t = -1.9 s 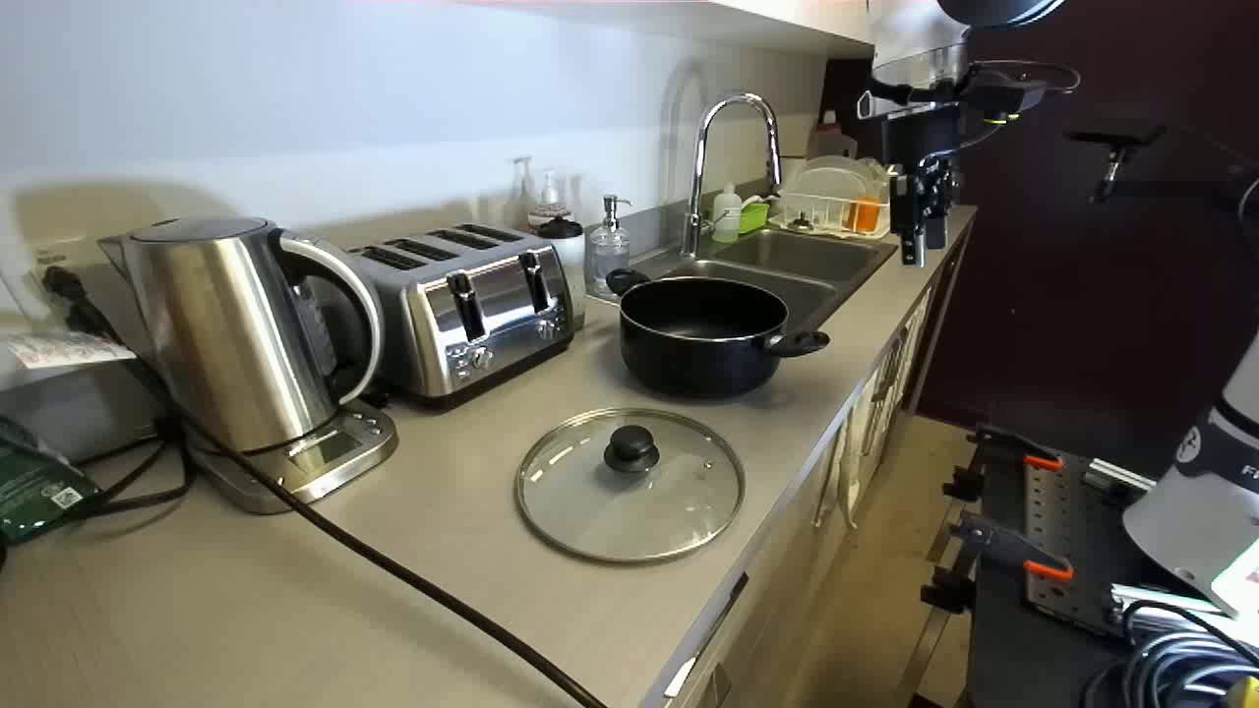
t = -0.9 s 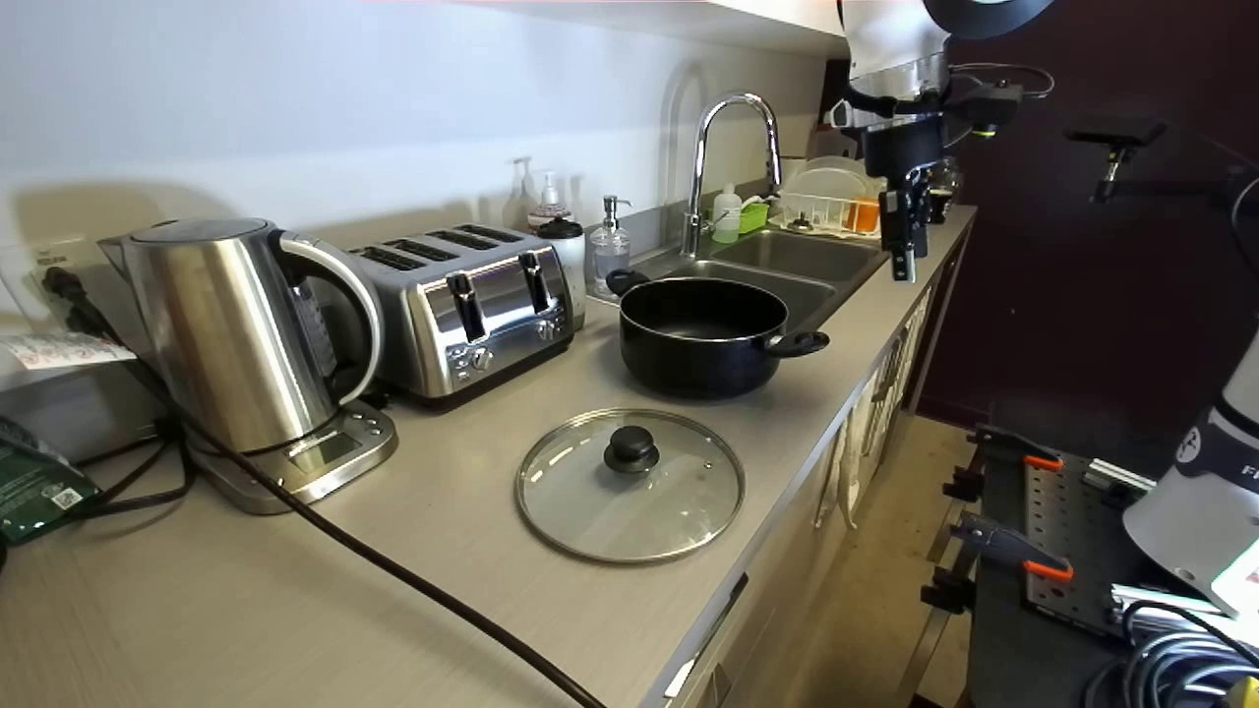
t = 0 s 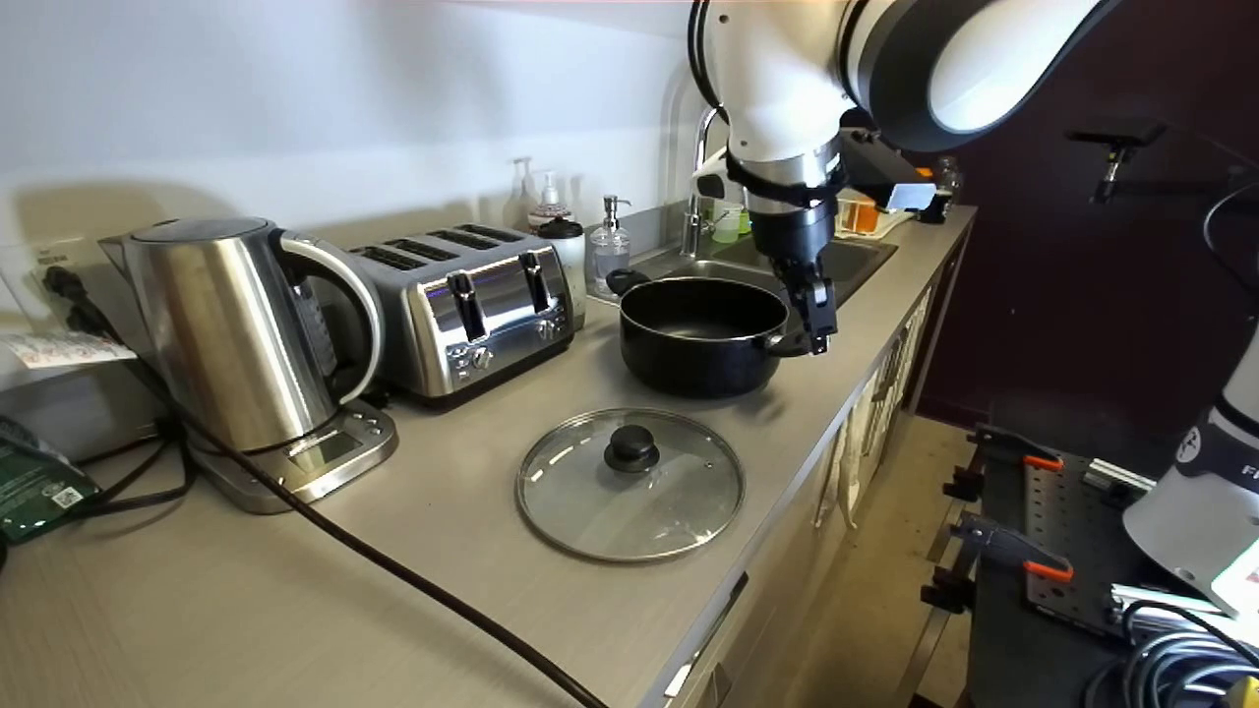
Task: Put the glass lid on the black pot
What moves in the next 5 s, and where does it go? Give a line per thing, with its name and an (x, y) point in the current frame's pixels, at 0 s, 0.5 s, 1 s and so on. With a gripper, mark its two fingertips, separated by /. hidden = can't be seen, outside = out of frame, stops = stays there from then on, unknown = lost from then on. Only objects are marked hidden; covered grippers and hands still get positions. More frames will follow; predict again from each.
glass lid with black knob: (629, 482) (629, 482) (629, 482) (629, 482) (627, 480) (623, 476) (618, 474) (590, 463) (590, 405) (621, 338) (673, 297)
gripper: (788, 301)/(811, 349) (703, 340)/(738, 391) (637, 372)/(675, 424) (610, 402)/(649, 450) (597, 416)/(636, 460) (600, 431)/(620, 453) (598, 434)/(618, 457) (570, 417)/(595, 441) (571, 352)/(597, 377) (599, 287)/(624, 309) (652, 256)/(670, 273)

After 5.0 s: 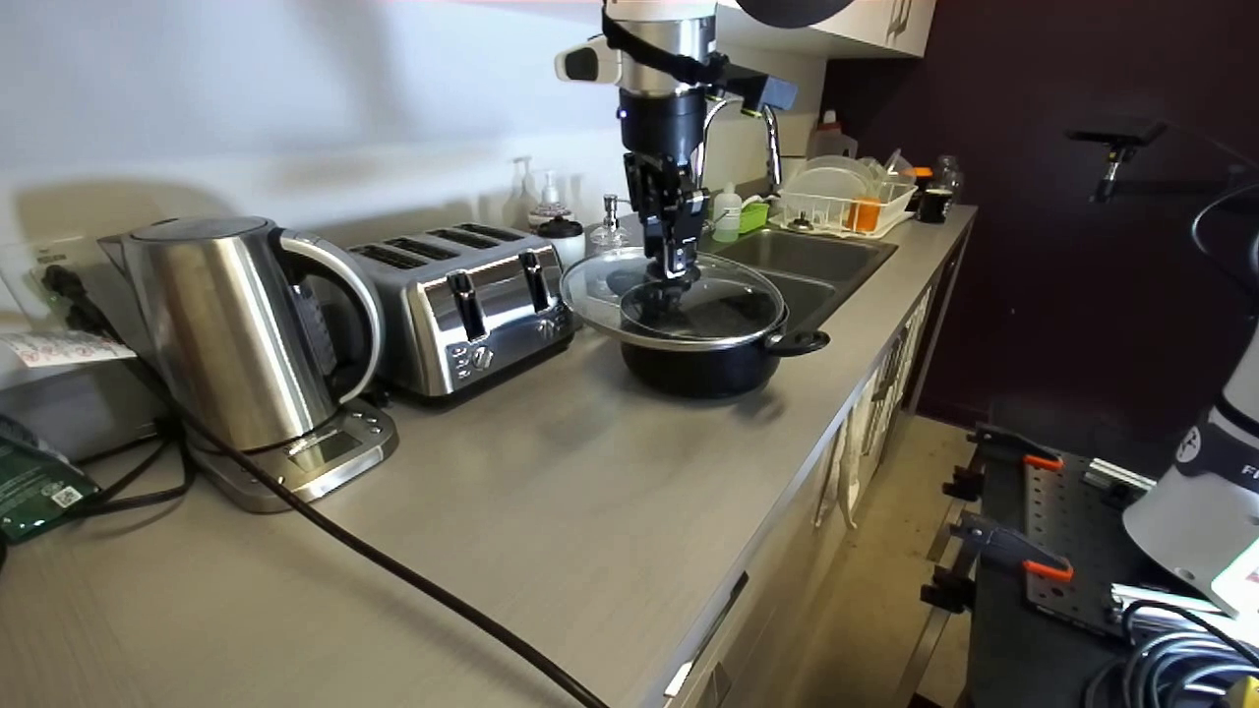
glass lid with black knob: (673, 297) (703, 291) (731, 287) (729, 297) (718, 300) (708, 303) (700, 303) (698, 303) (700, 303) (706, 302) (710, 299)
gripper: (652, 256)/(670, 273) (697, 245)/(709, 261) (715, 251)/(723, 266) (717, 265)/(722, 279) (709, 267)/(710, 279) (699, 271)/(699, 284) (691, 272)/(690, 284) (691, 272)/(689, 284) (691, 271)/(689, 283) (698, 272)/(697, 283) (703, 268)/(701, 279)

